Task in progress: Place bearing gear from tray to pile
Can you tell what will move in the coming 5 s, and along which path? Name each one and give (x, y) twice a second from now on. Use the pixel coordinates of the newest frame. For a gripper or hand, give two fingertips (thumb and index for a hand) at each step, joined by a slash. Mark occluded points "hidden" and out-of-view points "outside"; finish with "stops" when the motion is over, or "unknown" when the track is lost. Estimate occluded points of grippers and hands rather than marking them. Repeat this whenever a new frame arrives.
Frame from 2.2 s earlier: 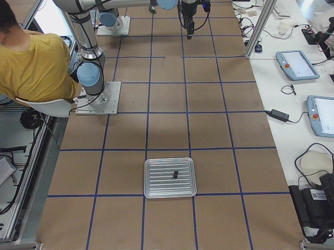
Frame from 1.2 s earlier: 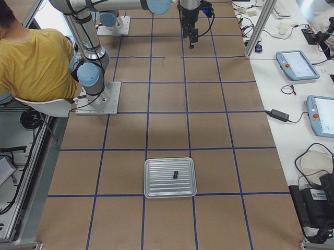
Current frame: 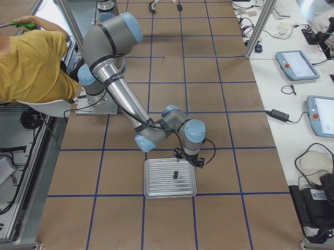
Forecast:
small black bearing gear: (176, 173) (176, 173) (176, 173) (179, 155) (184, 133) (185, 111) (181, 89) (177, 67) (174, 52) stops
hand on the right: (16, 22)/(14, 20) (6, 19)/(3, 17) (3, 19)/(0, 17) outside outside outside outside outside outside outside outside
robot's left gripper: outside outside outside outside outside outside outside outside outside (179, 1)/(180, 8) (182, 22)/(183, 29)
robot's right gripper: (179, 162)/(195, 168) (171, 168)/(187, 174) (169, 170)/(181, 176) (173, 172)/(177, 174) (179, 157)/(183, 159) (183, 99)/(186, 101) (181, 58)/(182, 60) (173, 50)/(173, 52) (181, 49)/(182, 57) (192, 78)/(194, 89) (188, 127)/(189, 142)

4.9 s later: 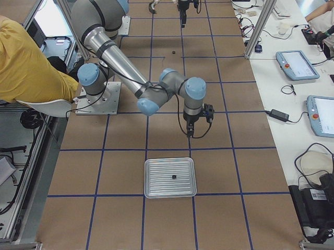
small black bearing gear: (174, 52) (174, 52) (174, 52) (174, 52) (173, 53) (173, 53) (177, 45) hidden hidden hidden hidden
small black bearing gear: (174, 177) hidden hidden hidden hidden (186, 166) (195, 117) (185, 81) (176, 56) (175, 54) (173, 52)
hand on the right: outside outside outside (3, 19)/(1, 15) (13, 14)/(13, 11) (24, 11)/(27, 8) (64, 40)/(67, 37) outside outside outside outside
robot's left gripper: (182, 19)/(183, 26) (180, 37)/(181, 45) (177, 45)/(177, 53) (175, 47)/(175, 55) (173, 49)/(173, 55) (172, 51)/(172, 54) (178, 40)/(178, 42) (184, 14)/(185, 16) outside/(179, 1) outside/(171, 0) (169, 2)/(169, 3)
robot's right gripper: (189, 121)/(189, 136) (182, 158)/(184, 174) (177, 167)/(179, 181) (175, 170)/(176, 183) (175, 174)/(175, 179) (185, 159)/(186, 164) (193, 108)/(194, 112) (185, 70)/(185, 73) (175, 52)/(175, 54) (174, 48)/(174, 52) (188, 45)/(189, 55)

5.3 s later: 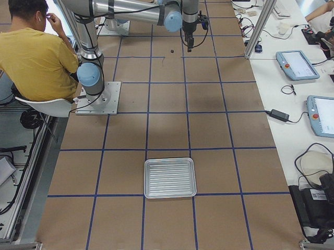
robot's left gripper: (168, 4)/(168, 5) (167, 2)/(168, 5) outside/(173, 3) (184, 5)/(186, 11) (183, 19)/(186, 26) (179, 35)/(183, 41) (173, 44)/(177, 50) (171, 46)/(175, 53) (171, 48)/(173, 53) (170, 50)/(172, 52) (171, 48)/(173, 50)
robot's right gripper: (185, 39)/(188, 49) (185, 32)/(187, 43) (191, 30)/(194, 41) (188, 30)/(191, 40) (188, 29)/(191, 39) (188, 34)/(190, 45) stops

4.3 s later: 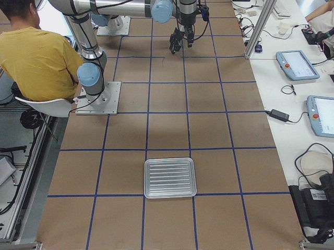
robot's left gripper: (170, 48)/(173, 53) (170, 50)/(171, 52) (176, 42)/(177, 44) (182, 19)/(183, 21) (178, 3)/(179, 4) (172, 0)/(172, 2) (170, 1)/(170, 2) (170, 3)/(170, 5) (169, 5)/(169, 6) (167, 6)/(168, 8) outside/(170, 5)

